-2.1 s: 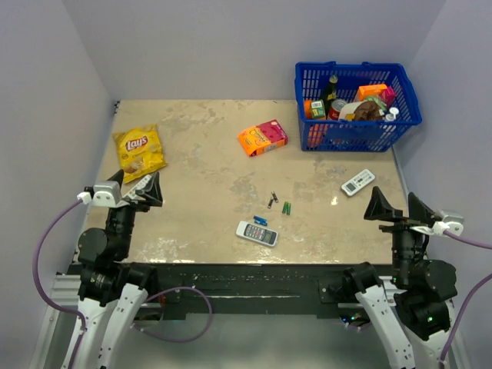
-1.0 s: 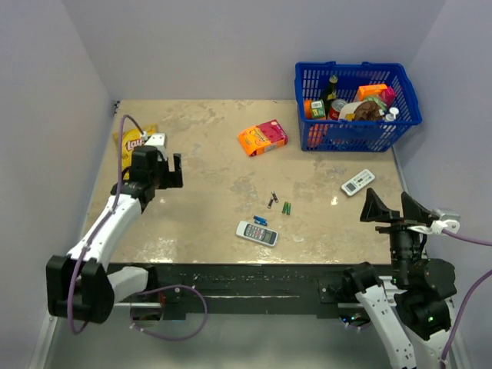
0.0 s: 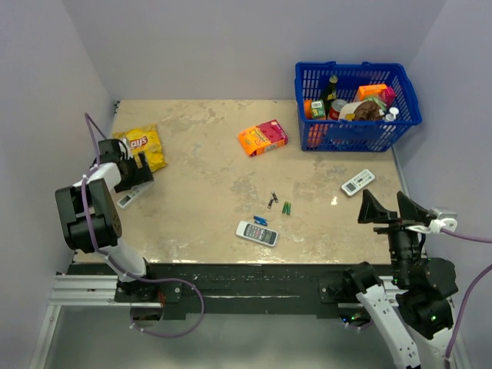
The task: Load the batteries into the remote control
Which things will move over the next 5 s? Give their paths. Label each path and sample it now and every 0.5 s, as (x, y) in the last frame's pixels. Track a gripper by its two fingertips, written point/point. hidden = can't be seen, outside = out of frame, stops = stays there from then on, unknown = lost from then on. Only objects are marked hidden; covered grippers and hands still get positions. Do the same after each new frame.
slim white remote control: (135, 194) (143, 196) (160, 199) (183, 202) (202, 203) (225, 203) (245, 214) (260, 223) (263, 223) (263, 220) (266, 209)
robot's left gripper: (130, 187)/(152, 179) (141, 190)/(164, 187) (156, 190)/(172, 189) (182, 193)/(192, 194) (205, 193)/(212, 194) (231, 193)/(233, 198) (254, 205)/(254, 212) (269, 215)/(268, 222) (272, 216)/(270, 223) (271, 217)/(270, 224) (253, 190)/(263, 210)
robot's right gripper: (366, 188)/(398, 189) (365, 188)/(397, 190) (365, 188)/(397, 190) (365, 188)/(397, 190) (347, 188)/(378, 182) (299, 196)/(319, 180) (277, 209)/(288, 194) (274, 214)/(279, 198) (273, 218)/(276, 206) (273, 216)/(274, 209) (273, 207)/(276, 203)

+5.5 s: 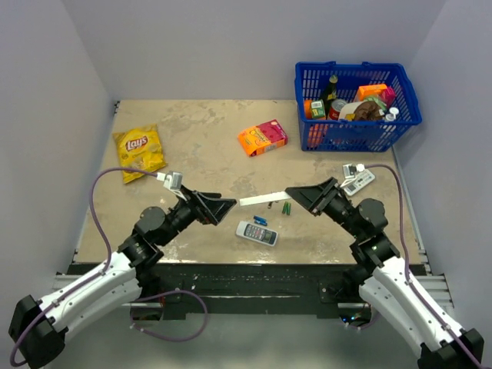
slim white remote control: (268, 198) (276, 186) (278, 185) (273, 186) (260, 182) (251, 175) (253, 182) (253, 183) (250, 187) (245, 187) (239, 186)
white battery cover: hidden hidden hidden hidden (276, 186) (264, 184) (263, 194) (261, 196) (255, 200) (250, 200) (246, 200)
robot's left gripper: (221, 194)/(235, 199) (245, 192)/(251, 193) (261, 181)/(267, 180) (262, 181)/(264, 179) (245, 171)/(252, 168) (241, 169)/(251, 168) (246, 173)/(256, 173) (247, 173)/(258, 173) (217, 159)/(237, 163) (235, 167)/(246, 185) (245, 174)/(249, 189)
robot's right gripper: (286, 189)/(288, 191) (299, 180)/(298, 184) (299, 181)/(298, 185) (299, 182)/(297, 186) (281, 184)/(293, 183) (262, 203)/(275, 186) (255, 203)/(267, 185) (256, 201)/(258, 198) (250, 206)/(252, 202) (247, 208)/(247, 205) (241, 209)/(241, 206)

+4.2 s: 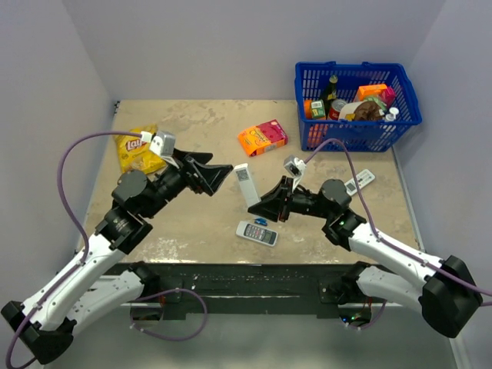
slim white remote control: (248, 188) (243, 187) (237, 187) (233, 186) (218, 180) (199, 172) (196, 169) (194, 168) (193, 168) stops
white battery cover: (253, 201) (249, 200) (244, 201) (240, 200) (228, 192) (210, 183) (207, 180) (205, 180) (204, 180) stops
robot's left gripper: (213, 154)/(232, 165) (240, 173)/(248, 191) (245, 175)/(248, 187) (242, 177)/(244, 184) (223, 162)/(227, 164) (196, 161)/(201, 161) (195, 159)/(200, 159) (191, 158)/(197, 158) (190, 158)/(196, 157) (191, 159)/(196, 158) (185, 159)/(191, 158)
robot's right gripper: (248, 208)/(249, 205) (245, 208)/(245, 205) (240, 210)/(240, 207) (236, 207)/(236, 203) (230, 200)/(233, 184) (216, 175)/(229, 170) (204, 171)/(218, 169) (202, 173)/(216, 172) (200, 173)/(212, 174) (201, 171)/(209, 172) (200, 176)/(208, 177)

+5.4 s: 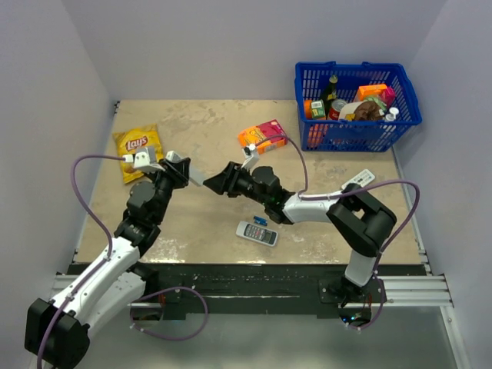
slim white remote control: (187, 168) (192, 169) (194, 168) (194, 167) (193, 166) (189, 165) (188, 167) (196, 165) (205, 168) (210, 173) (211, 175)
white battery cover: (198, 178) (203, 179) (205, 178) (205, 177) (203, 176) (200, 176) (200, 177) (206, 177) (213, 182) (216, 188) (217, 190)
robot's left gripper: (182, 159)/(187, 158) (191, 159)/(196, 159) (194, 158)/(199, 158) (194, 157)/(199, 157) (193, 156)/(198, 156) (187, 154)/(192, 154) (185, 156)/(190, 155) (195, 152)/(200, 152) (209, 160)/(213, 160) (211, 164)/(215, 164) (213, 166)/(217, 166)
robot's right gripper: (204, 182)/(212, 182) (206, 174)/(218, 173) (201, 176)/(211, 177) (201, 174)/(209, 176) (200, 172)/(208, 175) (204, 172)/(206, 173) (207, 180)/(207, 180) (214, 192)/(225, 169) (221, 204)/(225, 176) (216, 209)/(216, 183) (213, 208)/(213, 183)

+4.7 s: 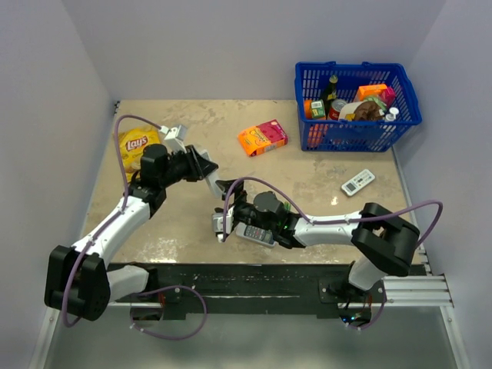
robot's right gripper: (214, 208)/(215, 182) (212, 208)/(213, 183) (211, 207)/(211, 184) (213, 205)/(214, 182) (212, 204)/(211, 183) (210, 200)/(208, 179) (212, 204)/(209, 182) (211, 203)/(211, 180) (211, 203)/(210, 180) (211, 202)/(209, 180) (209, 201)/(205, 180)

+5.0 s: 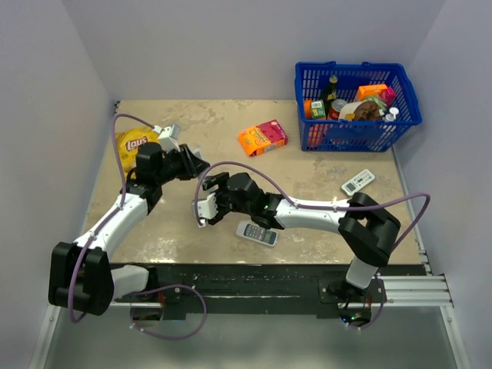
white battery cover: (208, 187) hidden hidden (258, 201) stops
robot's left gripper: (206, 165)/(210, 165) (202, 165)/(206, 164) (205, 164)/(209, 164) (202, 160)/(206, 160) (199, 156)/(203, 156) (205, 164)/(209, 166) (209, 168)/(212, 171) stops
robot's right gripper: (209, 201)/(205, 180) (211, 210)/(206, 191) (214, 211)/(210, 190) (229, 190)/(240, 169) (260, 188)/(272, 182) (270, 190)/(294, 188) (282, 198)/(294, 197) (276, 191)/(280, 191) (268, 196)/(272, 196) stops

